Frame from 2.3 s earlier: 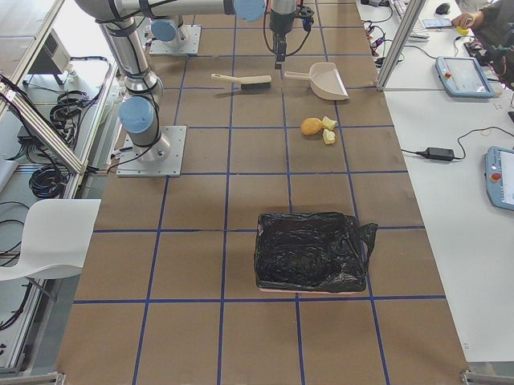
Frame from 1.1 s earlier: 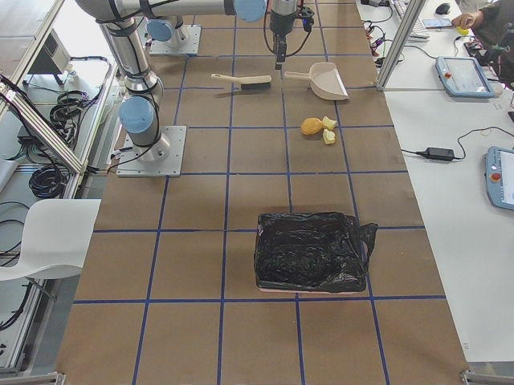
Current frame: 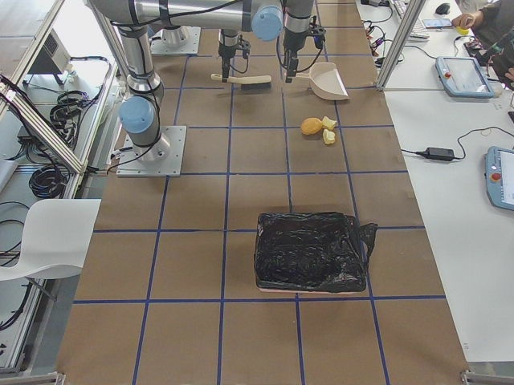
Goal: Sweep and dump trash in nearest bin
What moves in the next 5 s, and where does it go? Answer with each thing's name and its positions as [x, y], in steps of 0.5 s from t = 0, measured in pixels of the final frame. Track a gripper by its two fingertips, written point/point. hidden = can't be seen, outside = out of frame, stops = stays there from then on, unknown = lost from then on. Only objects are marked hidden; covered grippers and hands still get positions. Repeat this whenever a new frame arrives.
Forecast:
beige brush with black bristles: [247, 81] [247, 81] [247, 81] [247, 82] [248, 79] [252, 66] [255, 53] hidden hidden hidden hidden
robot's left gripper: [224, 70]/[224, 83] [221, 76]/[221, 88] [222, 78]/[221, 87] [222, 78]/[221, 86] [222, 80]/[222, 84] [223, 72]/[223, 76] [230, 47]/[230, 50] [251, 7]/[251, 10] outside stops
robot's right gripper: [287, 67]/[288, 82] [291, 68]/[293, 84] [292, 68]/[294, 84] [292, 68]/[294, 84] [292, 69]/[294, 84] [293, 69]/[295, 84] [299, 70]/[301, 86] [302, 69]/[305, 84] [300, 66]/[305, 80] [296, 65]/[300, 79] [295, 65]/[297, 79]

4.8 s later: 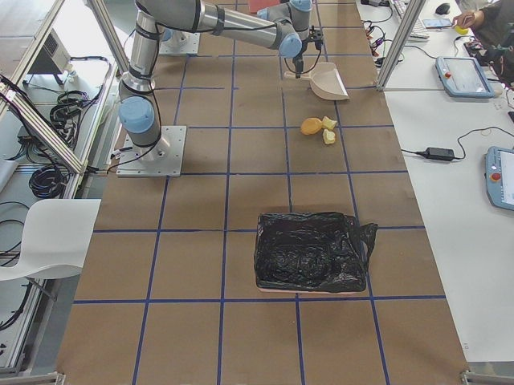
beige dustpan: [325, 81] [325, 81] [325, 81] [326, 80] [328, 76] [331, 77] [333, 97] [336, 118] [335, 135] [327, 146] [319, 157]
robot's right gripper: [295, 64]/[297, 78] [295, 68]/[297, 81] [290, 71]/[292, 84] [290, 75]/[292, 82] [291, 75]/[292, 79] [295, 72]/[296, 77] [302, 84]/[305, 90] [309, 116]/[315, 121] [312, 153]/[321, 156] [313, 182]/[322, 184] [317, 185]/[326, 186]

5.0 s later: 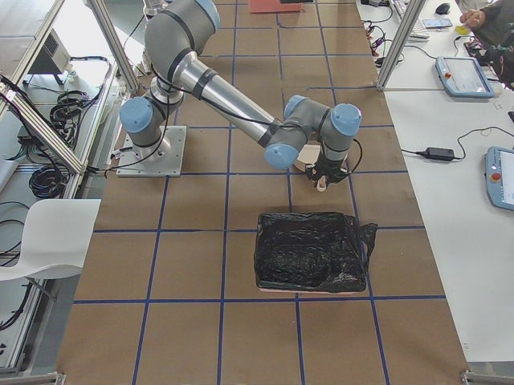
beige brush with black bristles: [288, 0] [288, 0] [289, 10] [291, 22] [299, 47] [308, 74] [309, 94] [305, 105] [303, 113] [302, 120] [300, 131]
beige dustpan: [319, 157] [324, 154] stops
robot's left gripper: outside outside outside [261, 16]/[261, 19] [269, 49]/[270, 53] [283, 81]/[286, 85] [285, 102]/[289, 105] [278, 114]/[281, 117] [271, 122]/[274, 125] [274, 126]/[276, 130] [277, 135]/[279, 139]

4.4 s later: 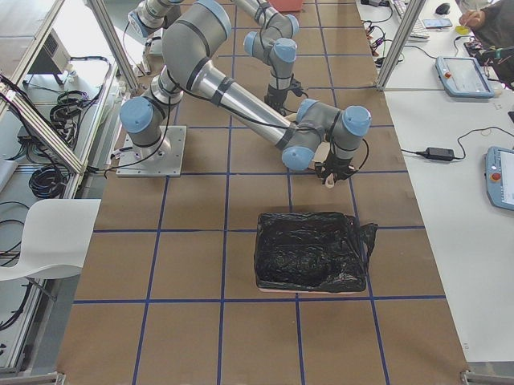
beige brush with black bristles: [302, 119] [300, 129] [299, 139] [303, 137] [314, 119] [324, 111] [334, 108] [323, 119] [311, 131] [307, 134] [306, 132]
robot's left gripper: [272, 125]/[275, 129] [277, 134]/[279, 138] [272, 140]/[272, 144] [265, 135]/[264, 139] [282, 116]/[282, 120] [307, 99]/[308, 103] [303, 108]/[304, 112] [292, 121]/[292, 124] [277, 132]/[276, 135] [273, 132]/[272, 135] [274, 128]/[273, 132]

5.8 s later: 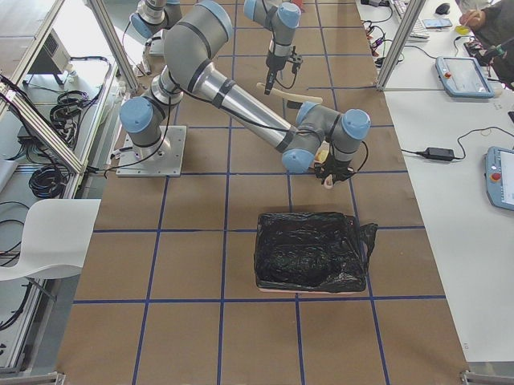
beige brush with black bristles: [296, 98] [278, 89] [260, 81] stops
beige dustpan: [328, 155] [333, 153] [337, 151] [338, 163] [339, 179] [327, 219] [314, 249] [307, 261] [302, 265] [298, 268] [305, 258]
orange potato: hidden hidden [350, 152] [348, 164] [345, 179] [333, 222] [321, 256] [315, 267] hidden hidden hidden
yellow bread piece: [321, 156] [319, 151] [317, 146] hidden hidden hidden hidden hidden hidden [268, 259] [273, 256]
yellow bread piece: hidden hidden hidden hidden [327, 182] [313, 219] [300, 252] [295, 264] hidden hidden hidden
robot's left gripper: [268, 91]/[267, 94] [249, 78]/[248, 82] [231, 73]/[230, 76] [228, 74]/[228, 77] [228, 75]/[228, 78] [230, 76]/[230, 79] stops
robot's right gripper: [323, 183]/[331, 184] [323, 183]/[331, 185] [321, 182]/[330, 185] [314, 186]/[323, 190] [296, 213]/[305, 219] [275, 250]/[285, 258] [263, 293]/[272, 302] [261, 304]/[272, 311] [271, 306]/[283, 310] [284, 310]/[297, 313] [300, 304]/[315, 305]

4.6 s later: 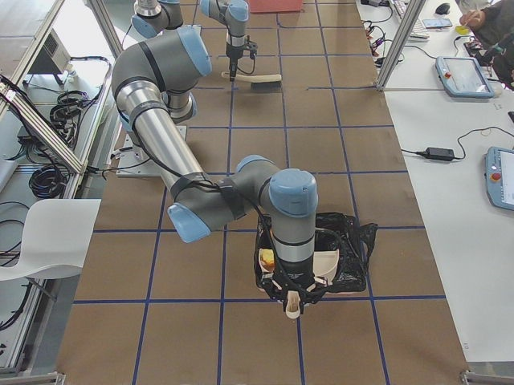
beige dustpan: [298, 269] [306, 257] [314, 245] [327, 217] [341, 182] [354, 153] [360, 133] [354, 118] [348, 104] [342, 91] [336, 83]
yellow bread piece: [268, 259] [273, 255] [278, 251] stops
robot's left gripper: [232, 79]/[232, 82] [232, 78]/[232, 83] [232, 78]/[232, 83] [233, 76]/[232, 84] [246, 66]/[246, 75] [261, 38]/[261, 47] [265, 4]/[265, 14] outside/[267, 3] outside/[272, 0] stops
robot's right gripper: [286, 311]/[300, 313] [301, 304]/[315, 304] [308, 290]/[322, 291] [317, 251]/[331, 252] [328, 207]/[340, 209] [325, 174]/[335, 177] [329, 143]/[337, 146] [321, 123]/[327, 128] [313, 102]/[317, 106] [304, 85]/[306, 90] [299, 78]/[301, 82]

